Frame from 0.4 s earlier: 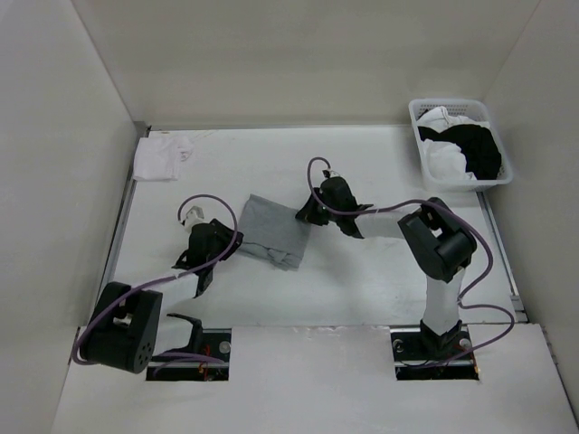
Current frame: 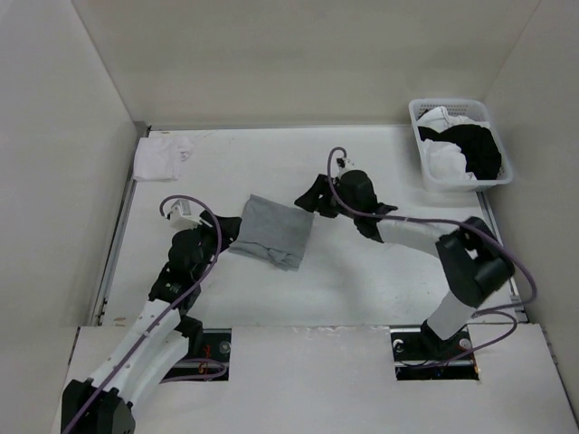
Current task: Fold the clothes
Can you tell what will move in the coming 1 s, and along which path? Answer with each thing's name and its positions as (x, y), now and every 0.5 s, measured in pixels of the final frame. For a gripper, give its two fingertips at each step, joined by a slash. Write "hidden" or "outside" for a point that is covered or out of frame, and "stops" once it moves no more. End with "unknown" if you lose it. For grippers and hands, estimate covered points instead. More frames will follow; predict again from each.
robot's left gripper: (229, 225)/(239, 218) (223, 225)/(239, 218) (205, 232)/(219, 221)
robot's right gripper: (296, 202)/(308, 205) (326, 202)/(346, 204) (343, 197)/(363, 203)

